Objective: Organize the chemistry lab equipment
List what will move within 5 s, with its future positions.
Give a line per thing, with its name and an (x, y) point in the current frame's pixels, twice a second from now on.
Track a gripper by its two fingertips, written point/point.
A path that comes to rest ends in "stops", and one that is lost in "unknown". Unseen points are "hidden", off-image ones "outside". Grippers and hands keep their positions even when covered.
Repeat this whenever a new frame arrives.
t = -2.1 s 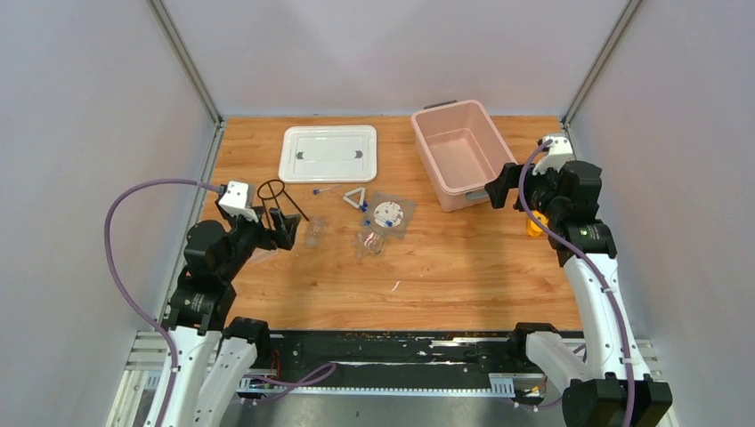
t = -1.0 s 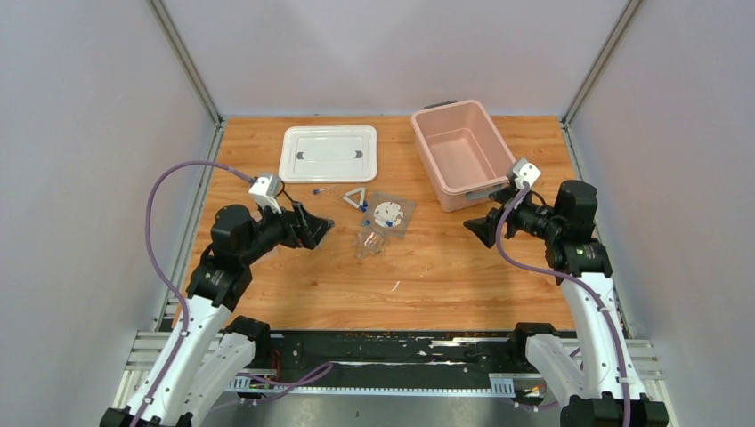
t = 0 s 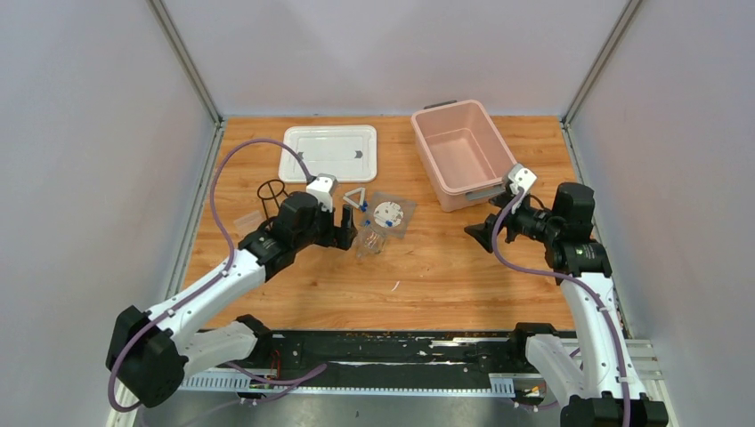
robot's left gripper: (326, 224)/(356, 231) (337, 204)/(367, 206) (352, 203)/(380, 209) (357, 204)/(382, 212) (338, 205)/(365, 212) (310, 209)/(341, 210) (312, 212)/(342, 213) (338, 220)/(359, 224) (342, 223)/(349, 224) (355, 234)/(360, 235) (355, 233)/(360, 235)

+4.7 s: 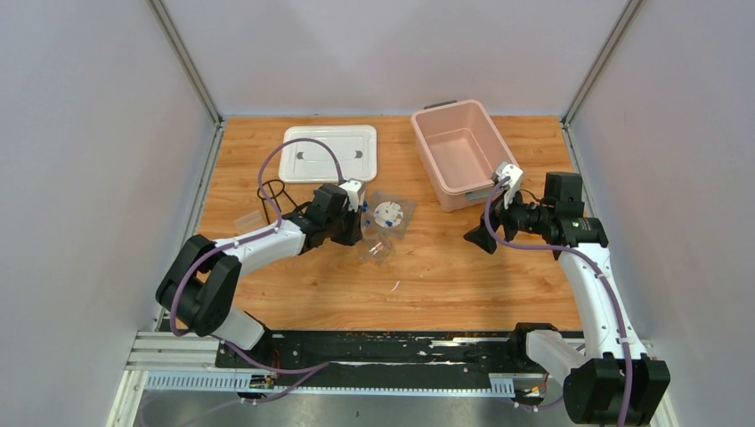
clear glass flask: (376, 250) (377, 251) (377, 251) (380, 252) (384, 254) (402, 246) stops
robot's left gripper: (358, 236)/(362, 237) (354, 232)/(361, 234) (359, 239)/(365, 241) (365, 240)/(372, 243) (371, 238)/(378, 241) (383, 230)/(390, 233) (372, 218)/(386, 224) (362, 231)/(379, 237) (373, 229)/(386, 224) (378, 232)/(390, 222) (382, 237)/(391, 228)
robot's right gripper: (464, 236)/(482, 210) (459, 242)/(474, 214) (459, 242)/(473, 214) (457, 244)/(471, 216) stops

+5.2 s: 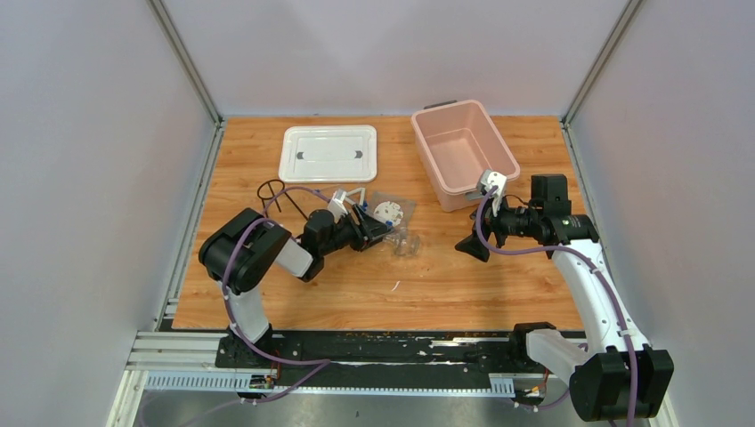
robot's left gripper: (387, 235)/(394, 228) (391, 235)/(392, 232) (399, 226)/(400, 225) (403, 226)/(407, 228) (401, 239)/(405, 243) (394, 229)/(413, 247) (355, 213)/(384, 230) (314, 217)/(346, 228) stops
robot's right gripper: (455, 247)/(467, 218) (455, 247)/(467, 218) (455, 247)/(468, 218) (455, 246)/(468, 217) (455, 246)/(468, 217) (455, 248)/(467, 217) (438, 270)/(430, 232) (400, 252)/(391, 223) (395, 259)/(391, 238) (396, 253)/(394, 241) (396, 250)/(395, 243)

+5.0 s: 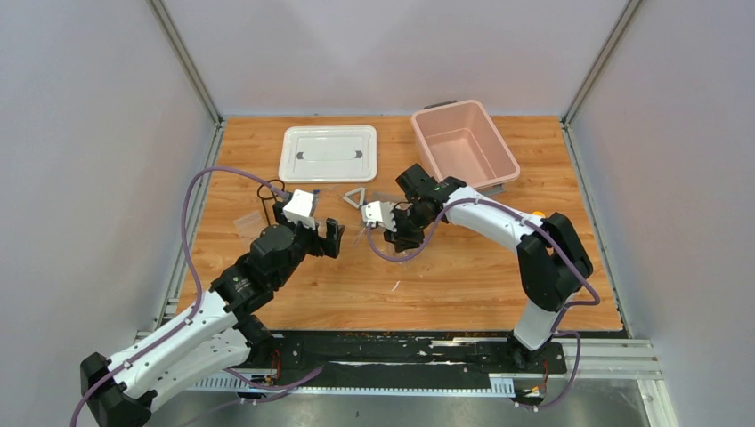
clear glass flask: (401, 249) (401, 228) (435, 159) (454, 134) (458, 146) stops
robot's left gripper: (310, 214)/(343, 225) (310, 215)/(343, 225) (311, 215)/(344, 226) (313, 216)/(345, 227) (314, 217)/(347, 229) (315, 217)/(347, 229) (323, 220)/(354, 231) (340, 226)/(368, 237) (353, 230)/(382, 239) (338, 220)/(368, 231) (311, 214)/(342, 222)
robot's right gripper: (396, 250)/(395, 244) (394, 237)/(393, 231) (436, 137)/(439, 131) (452, 125)/(456, 121) (455, 135)/(460, 132) (453, 140)/(463, 132) (454, 123)/(471, 109) (452, 164)/(466, 142) (442, 216)/(449, 190) (440, 219)/(445, 192) (438, 220)/(442, 194)

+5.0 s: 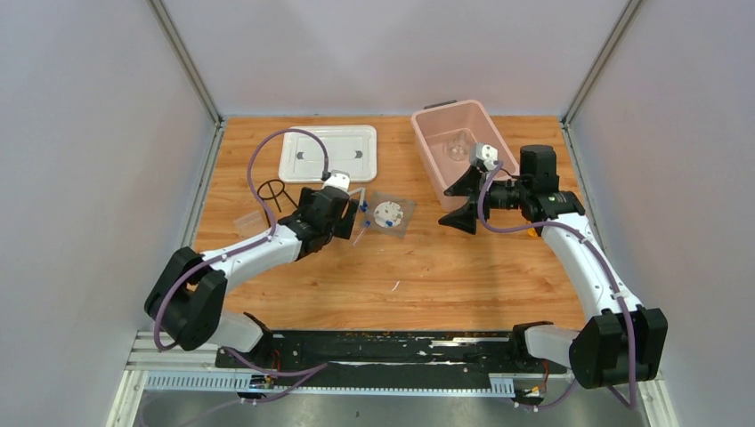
small clear glass jar: hidden (315, 231) (318, 235) (327, 238) (369, 219) (376, 213) (382, 207) (388, 201) stops
robot's left gripper: (310, 214)/(341, 222) (306, 222)/(335, 227) (312, 228)/(332, 231) (324, 229)/(339, 231) (370, 213)/(378, 211) (386, 202)/(388, 193) stops
robot's right gripper: (438, 220)/(442, 194) (438, 220)/(442, 194) (438, 220)/(442, 194) (438, 221)/(442, 195) (418, 241)/(420, 212) (399, 228)/(406, 205) (393, 216)/(398, 203) (392, 218)/(396, 206) (394, 218)/(398, 207) (395, 212)/(399, 203) (392, 209)/(393, 208)

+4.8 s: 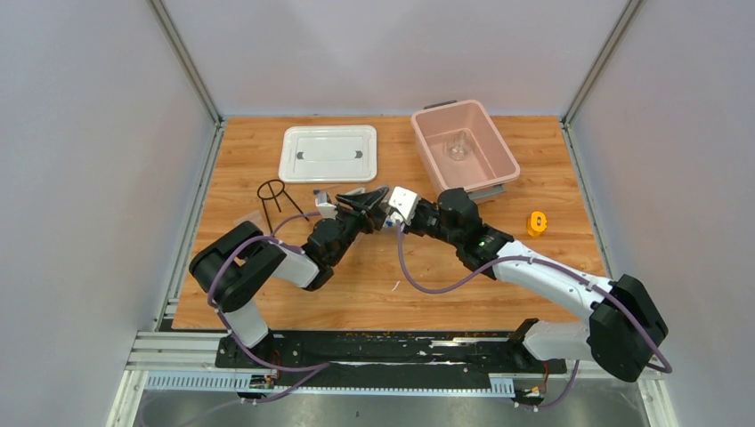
small clear glass jar: (387, 198) (385, 196) (386, 195) (394, 190) (410, 181) (455, 156) (477, 148) (470, 157) stops
robot's left gripper: (392, 199)/(388, 188) (391, 197)/(386, 186) (393, 195)/(388, 185) (401, 200)/(392, 182) (396, 199)/(393, 183) (380, 193)/(395, 188) (350, 206)/(377, 213) (335, 210)/(364, 219) (334, 211)/(362, 221) (329, 209)/(358, 219) (324, 210)/(353, 219)
robot's right gripper: (391, 211)/(393, 207) (393, 206)/(394, 205) (395, 205)/(396, 204) (402, 199)/(403, 198) (416, 190)/(417, 189) (463, 159)/(465, 158) (470, 142)/(471, 142) (474, 149)/(475, 149) (473, 156)/(474, 155) (471, 146)/(480, 143) (468, 141)/(477, 136)

